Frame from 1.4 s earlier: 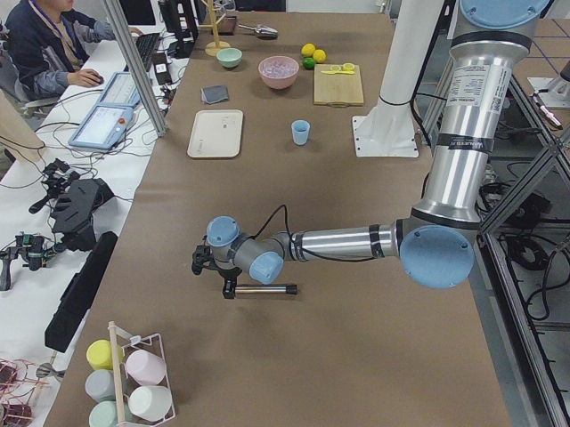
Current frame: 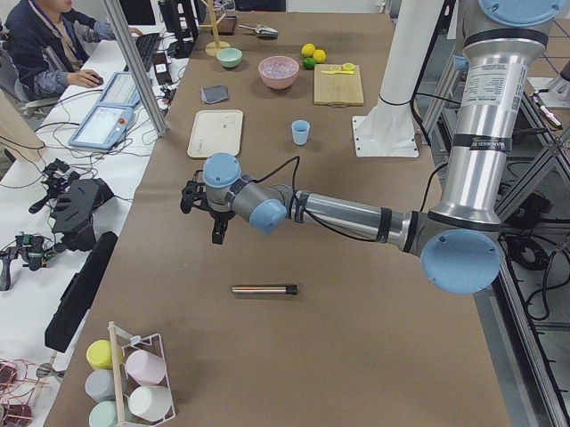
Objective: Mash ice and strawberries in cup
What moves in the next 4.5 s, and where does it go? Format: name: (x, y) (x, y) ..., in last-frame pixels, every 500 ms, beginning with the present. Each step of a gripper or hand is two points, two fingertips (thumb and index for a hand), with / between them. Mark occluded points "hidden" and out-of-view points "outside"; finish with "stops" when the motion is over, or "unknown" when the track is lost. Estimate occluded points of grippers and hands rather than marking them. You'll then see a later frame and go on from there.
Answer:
human hand on the left: (95, 75)/(102, 80) (101, 67)/(108, 71) (106, 60)/(115, 63) (112, 59)/(121, 63) (116, 59)/(124, 64) (102, 69)/(109, 74) (95, 75)/(102, 80) stops
robot's left gripper: (221, 238)/(227, 212) (221, 230)/(224, 204) (210, 235)/(217, 208) (215, 255)/(224, 227) (223, 287)/(229, 257) (224, 319)/(228, 286) (228, 327)/(231, 294) (230, 330)/(234, 296) (229, 330)/(235, 296) (224, 332)/(234, 299)

